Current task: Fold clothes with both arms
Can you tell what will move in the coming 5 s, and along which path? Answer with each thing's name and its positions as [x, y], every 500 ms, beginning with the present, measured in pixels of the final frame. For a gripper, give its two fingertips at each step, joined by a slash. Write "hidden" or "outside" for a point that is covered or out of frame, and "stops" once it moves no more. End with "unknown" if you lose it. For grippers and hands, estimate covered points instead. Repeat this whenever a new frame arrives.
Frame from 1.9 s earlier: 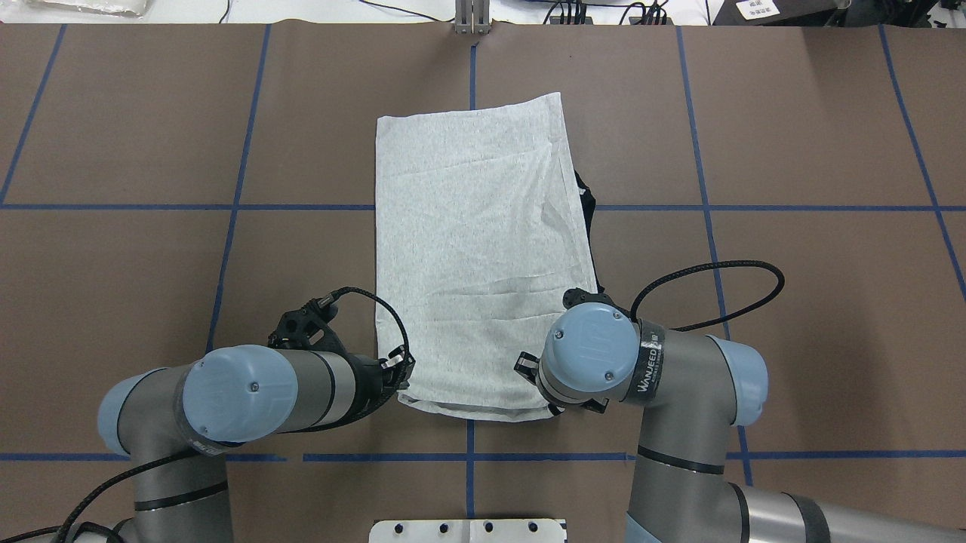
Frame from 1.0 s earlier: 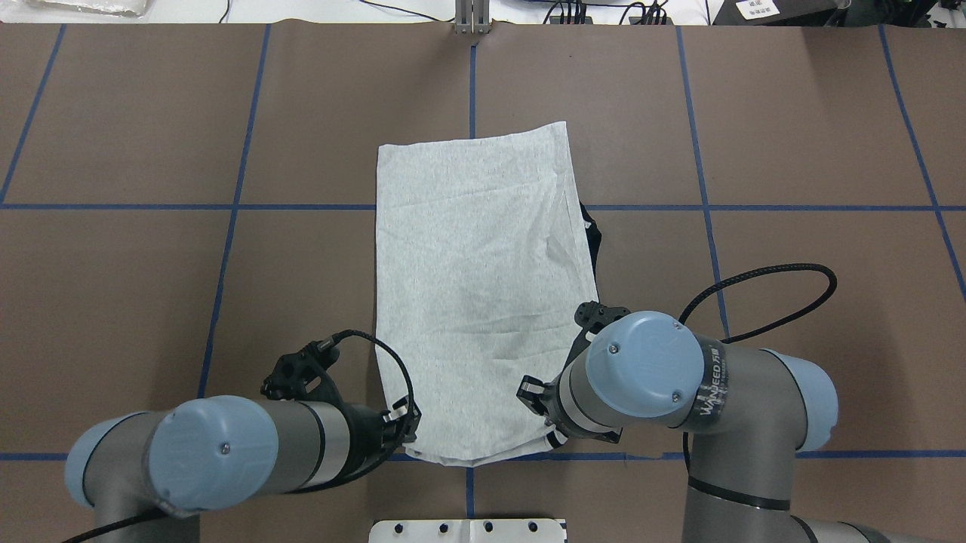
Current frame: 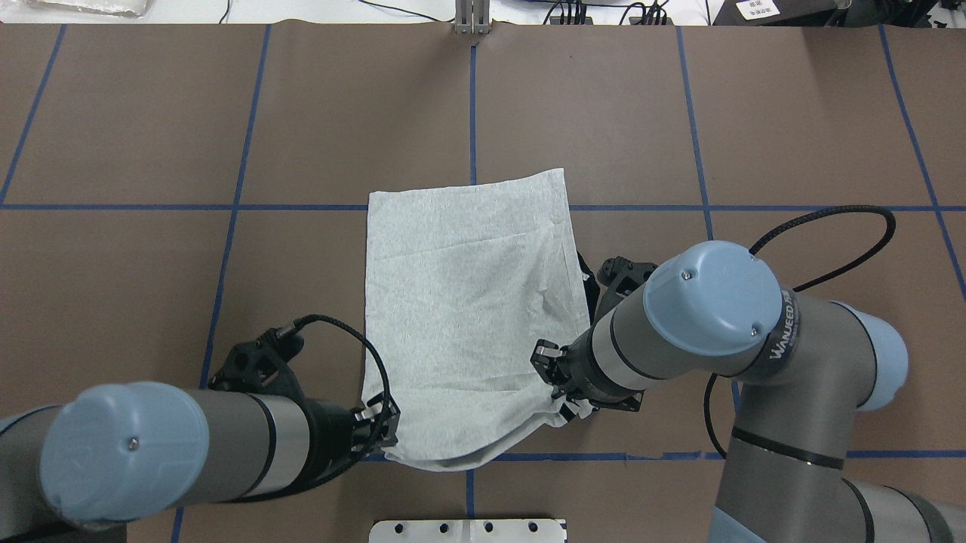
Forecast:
grey shirt with black stripes: [474, 320] [478, 285] [478, 277] [477, 274] [476, 270] [475, 267] stops
robot's left gripper: [390, 440]/[392, 438] [378, 346]/[381, 344] [377, 287]/[379, 285] [382, 256]/[384, 254] [379, 244]/[381, 242] [386, 228]/[388, 227] [380, 206]/[381, 204] [380, 204]/[382, 202] [372, 204]/[386, 188] [336, 201]/[377, 162] [351, 222]/[394, 193]
robot's right gripper: [556, 396]/[560, 398] [552, 325]/[555, 327] [546, 277]/[550, 278] [536, 240]/[539, 241] [526, 225]/[529, 227] [521, 217]/[523, 219] [528, 216]/[531, 217] [532, 208]/[535, 210] [521, 197]/[546, 212] [512, 178]/[561, 209] [505, 177]/[556, 206]

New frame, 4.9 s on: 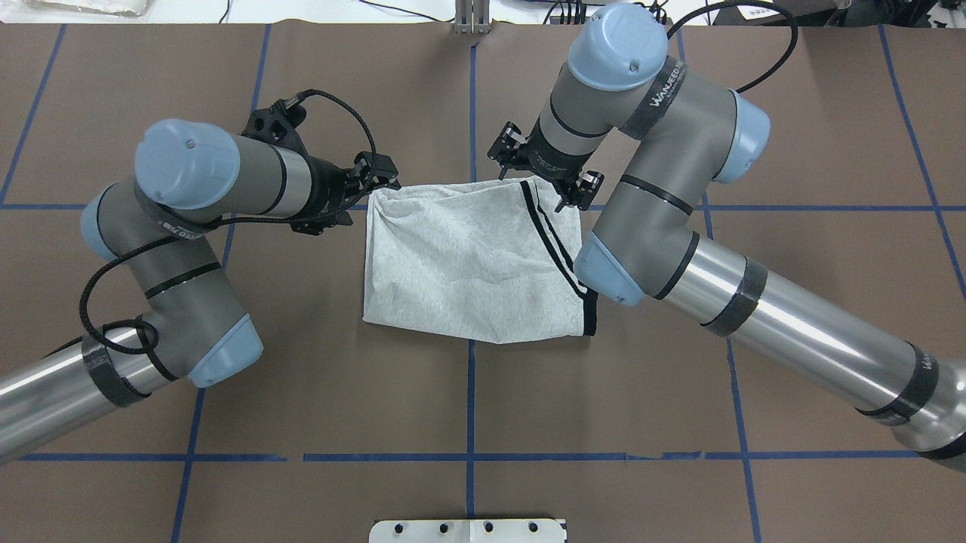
robot's left gripper: [350, 216]/[394, 184] [334, 244]/[375, 225] [334, 259]/[369, 246] [359, 284]/[390, 264] [385, 291]/[415, 268] [384, 293]/[415, 269] [383, 297]/[414, 273] [382, 300]/[412, 276] [384, 311]/[415, 288] [379, 332]/[411, 310] [373, 341]/[405, 320]
robot's right gripper: [505, 177]/[556, 207] [513, 161]/[567, 190] [555, 147]/[610, 174] [560, 147]/[615, 174] [561, 146]/[617, 173] [562, 147]/[617, 173] [564, 148]/[619, 175] stops

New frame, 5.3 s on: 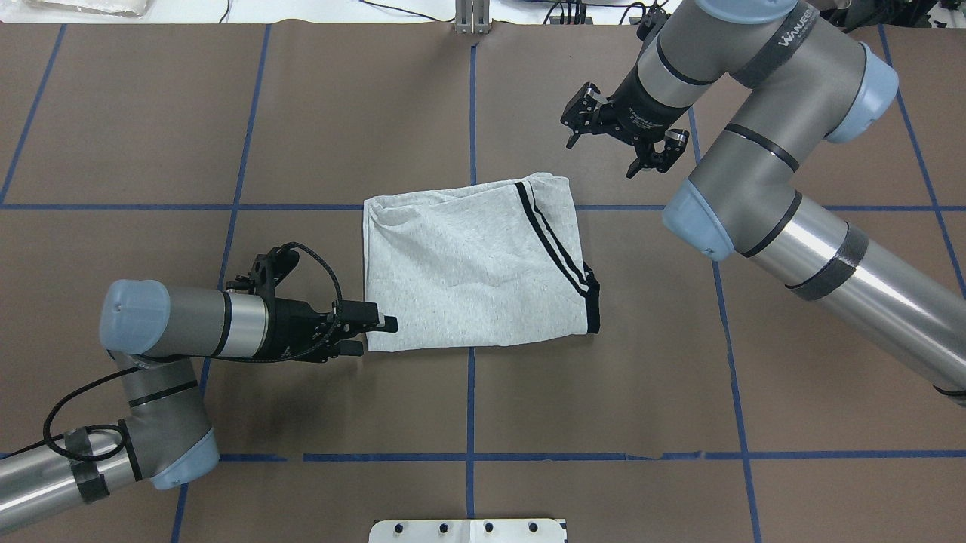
robot's left gripper: [364, 347]/[396, 326] [339, 337]/[370, 316] [268, 276]/[298, 256] [150, 190]/[184, 175] outside/[3, 106] outside outside outside outside outside outside
robot's right gripper: [572, 146]/[626, 173] [572, 145]/[627, 172] [601, 131]/[657, 154] [687, 124]/[744, 135] [811, 139]/[870, 137] [922, 178]/outside outside outside outside outside outside

